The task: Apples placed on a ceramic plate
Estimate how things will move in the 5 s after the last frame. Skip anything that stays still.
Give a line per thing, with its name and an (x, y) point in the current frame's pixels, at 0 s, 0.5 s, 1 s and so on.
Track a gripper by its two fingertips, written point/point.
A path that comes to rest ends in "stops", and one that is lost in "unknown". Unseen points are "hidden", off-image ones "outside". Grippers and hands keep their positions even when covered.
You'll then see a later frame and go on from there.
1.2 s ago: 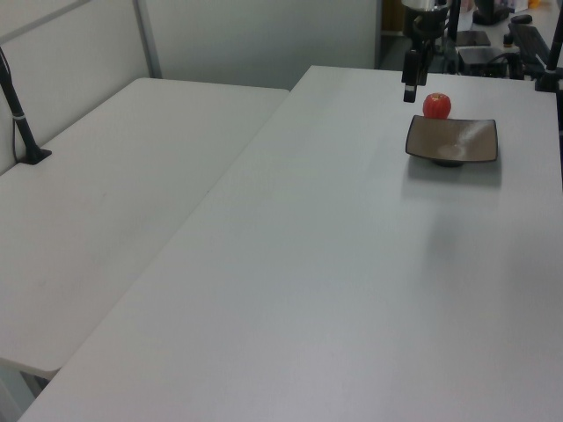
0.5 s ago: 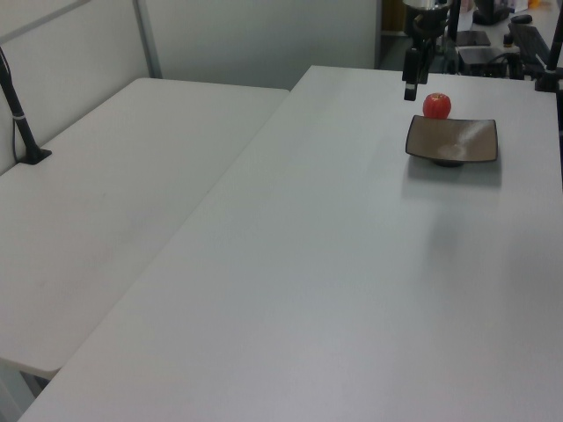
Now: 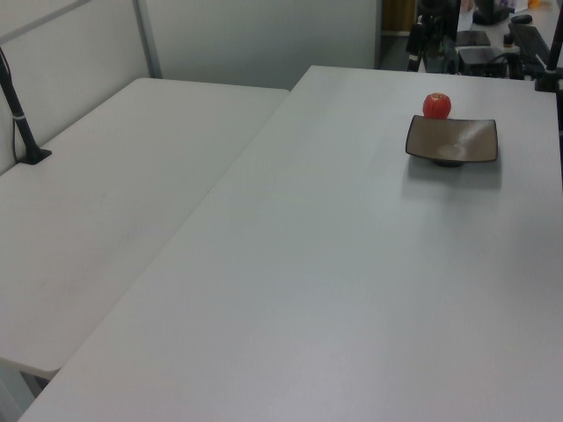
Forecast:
red apple: (437, 107) (437, 107) (437, 107) (437, 107) (437, 107) (437, 107) (437, 107) (436, 105) (430, 90) (426, 84) (437, 118)
robot gripper: (412, 71)/(427, 63) (424, 67)/(444, 57) (428, 81)/(452, 69) (427, 96)/(452, 83) (428, 102)/(453, 88) (429, 105)/(454, 91) (430, 108)/(451, 95) (431, 108)/(448, 97) (426, 94)/(442, 84) (422, 86)/(437, 76) (433, 119)/(447, 107)

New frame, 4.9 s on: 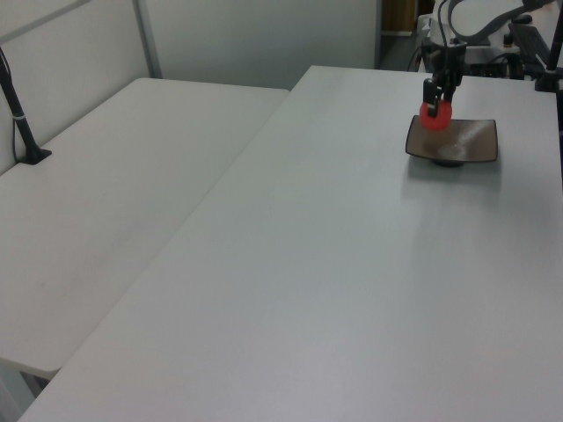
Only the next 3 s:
red apple: (435, 115) (443, 136) (447, 142) stops
robot gripper: (432, 116)/(446, 105) (438, 137)/(453, 122) (434, 132)/(454, 116) (421, 105)/(443, 90) (412, 94)/(428, 79) (424, 113)/(431, 95) (425, 111)/(432, 93)

